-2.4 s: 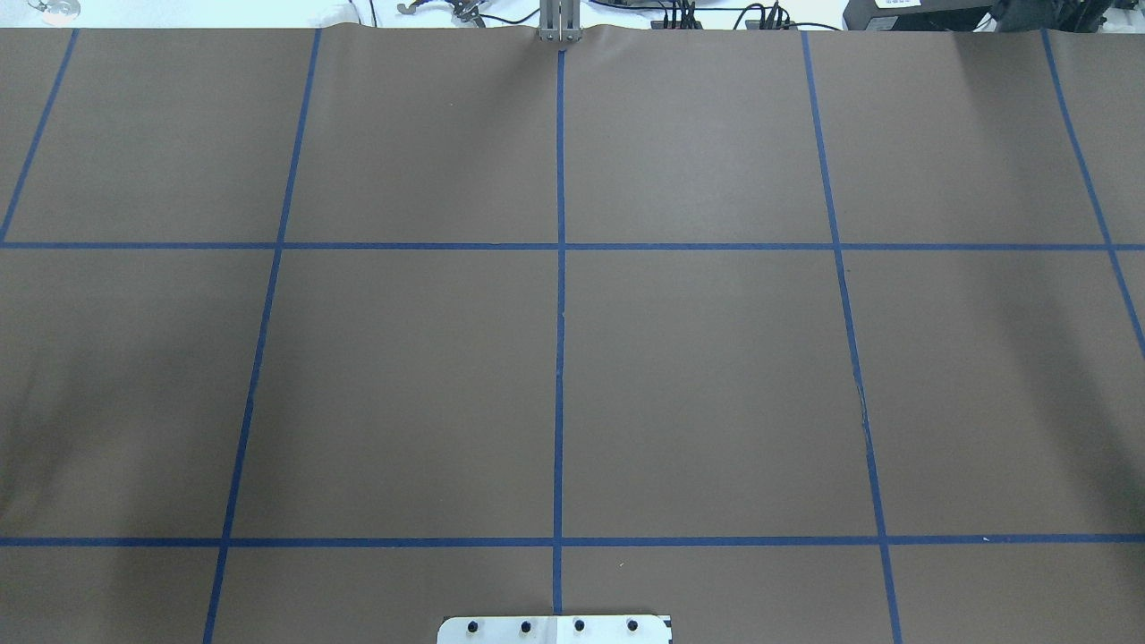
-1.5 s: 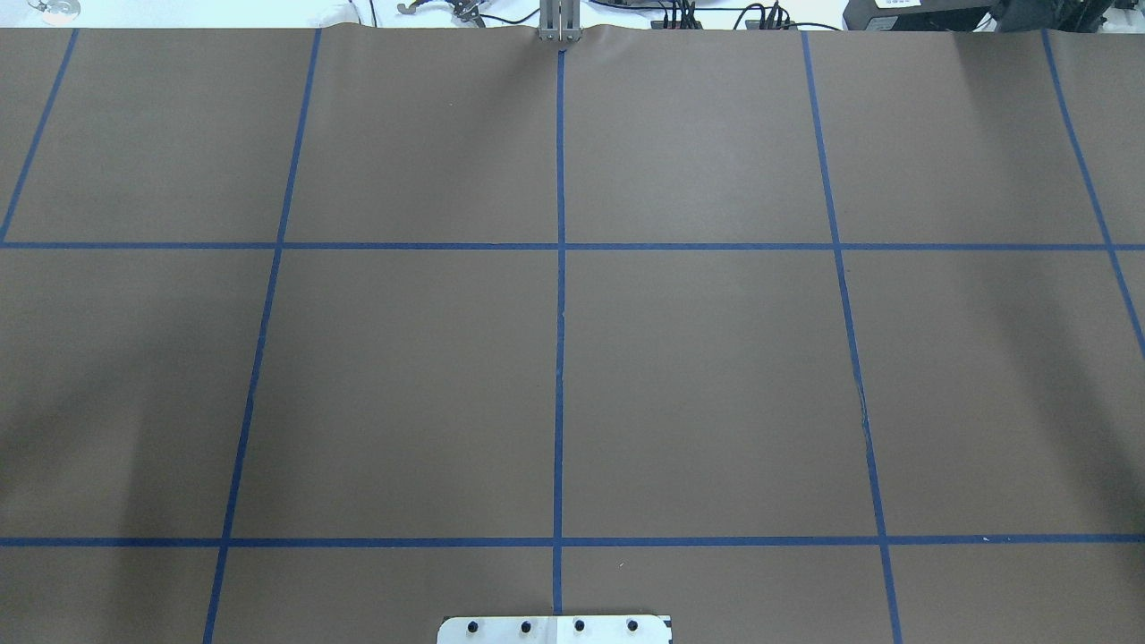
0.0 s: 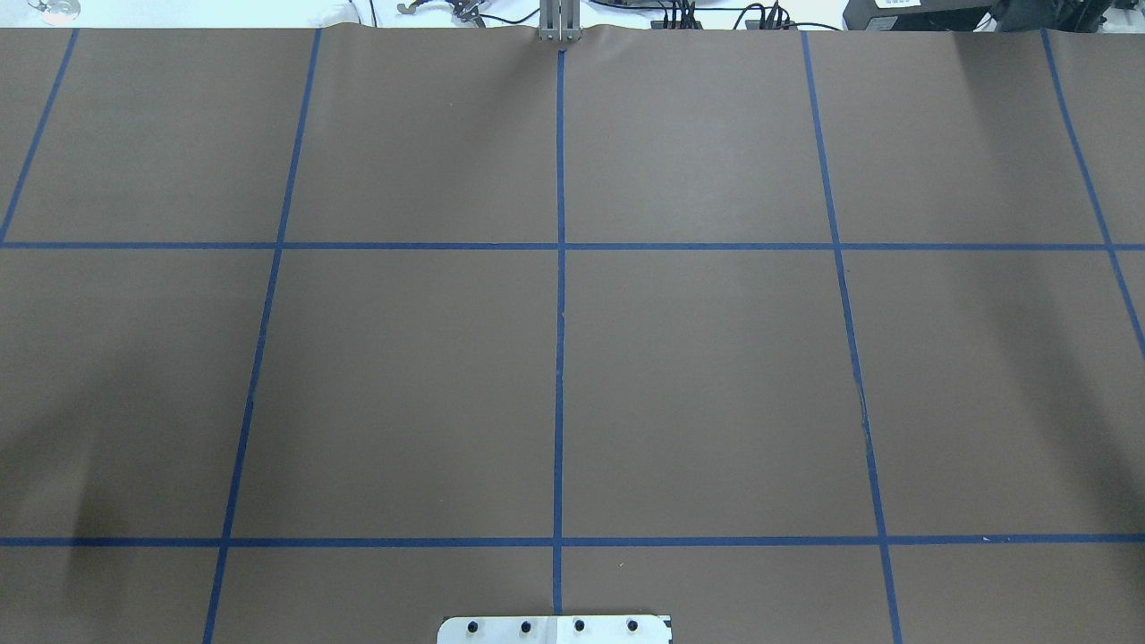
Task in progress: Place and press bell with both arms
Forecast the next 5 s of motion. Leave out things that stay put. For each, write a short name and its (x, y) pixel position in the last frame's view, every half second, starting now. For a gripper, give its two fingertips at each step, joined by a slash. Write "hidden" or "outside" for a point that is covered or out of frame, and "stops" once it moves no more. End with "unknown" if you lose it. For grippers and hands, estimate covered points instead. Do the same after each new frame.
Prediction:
light blue bell: hidden hidden hidden hidden hidden hidden hidden hidden (126, 119) (296, 140) (441, 178)
robot's left gripper: outside outside outside outside outside outside outside outside/(36, 184) (109, 126)/(154, 110) (275, 142)/(319, 140) (425, 174)/(467, 185)

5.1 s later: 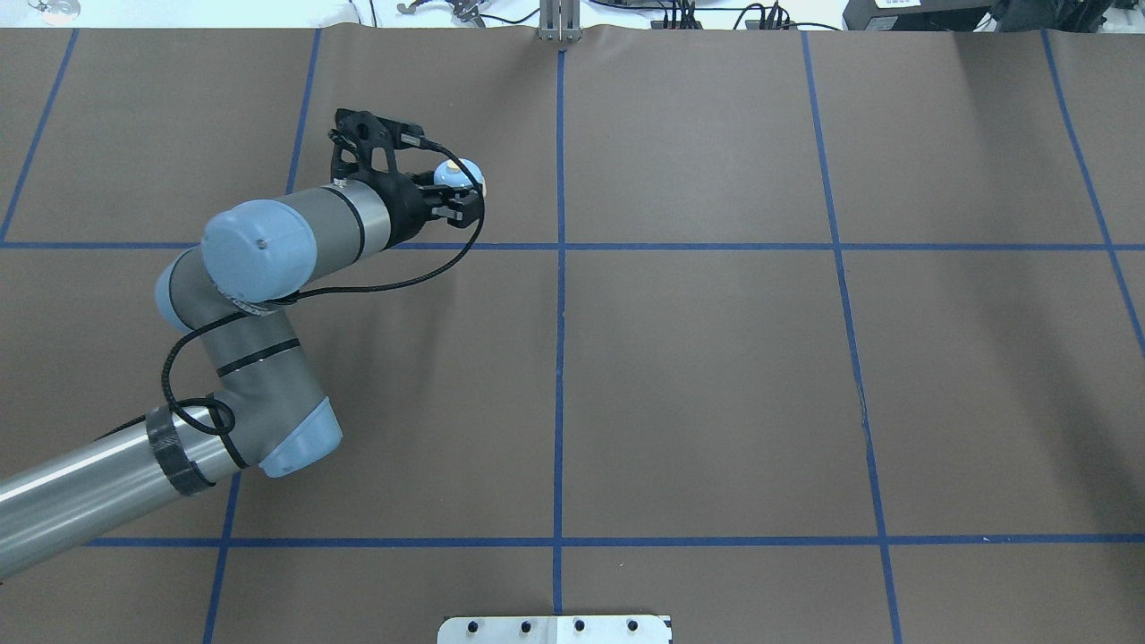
light blue bell: (458, 182) (525, 221) (562, 247) (571, 258) (571, 258) (562, 261) (560, 272) stops
robot's left gripper: (438, 179)/(479, 190) (524, 218)/(562, 235) (543, 240)/(579, 258) (554, 250)/(590, 268) (553, 250)/(589, 268) (545, 252)/(581, 270) (536, 247)/(583, 269) (537, 233)/(594, 257) (504, 183)/(565, 205) (376, 157)/(436, 173) (194, 143)/(252, 164)
robot's right gripper: outside outside outside outside outside outside outside outside outside (965, 163)/(1037, 166) (792, 174)/(865, 180)

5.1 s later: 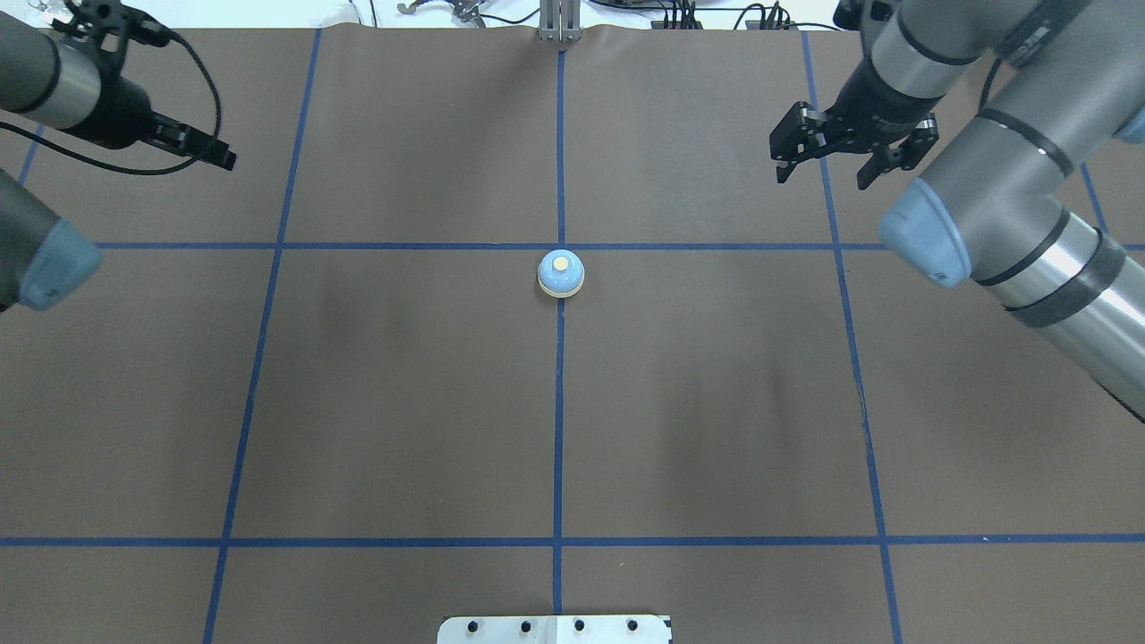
robot's left gripper: (172, 141)/(230, 162) (15, 145)/(80, 174) outside outside outside outside outside outside outside outside outside
robot's right gripper: (779, 180)/(852, 186) (701, 228)/(774, 233) (605, 240)/(676, 250) (524, 244)/(589, 256) (548, 251)/(570, 255) (556, 248)/(556, 248) (553, 256)/(553, 256) (556, 264)/(556, 264) (545, 242)/(545, 242) (568, 213)/(594, 219) (779, 183)/(856, 196)

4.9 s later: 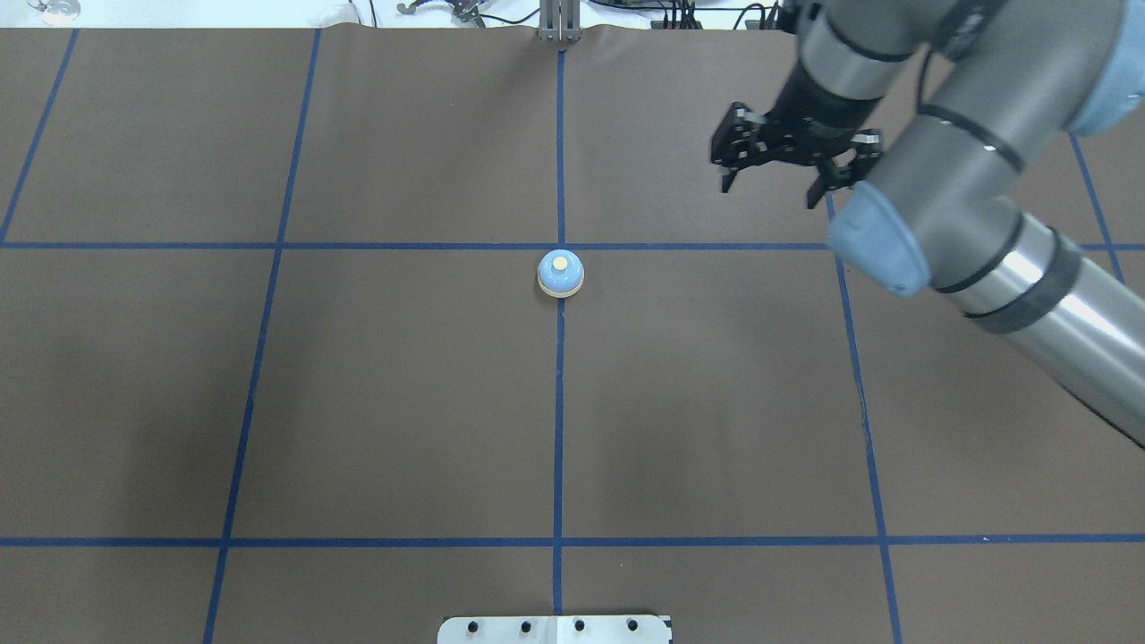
robot's right gripper: (734, 189)/(807, 203) (1017, 163)/(1094, 173) outside outside outside outside outside outside stops

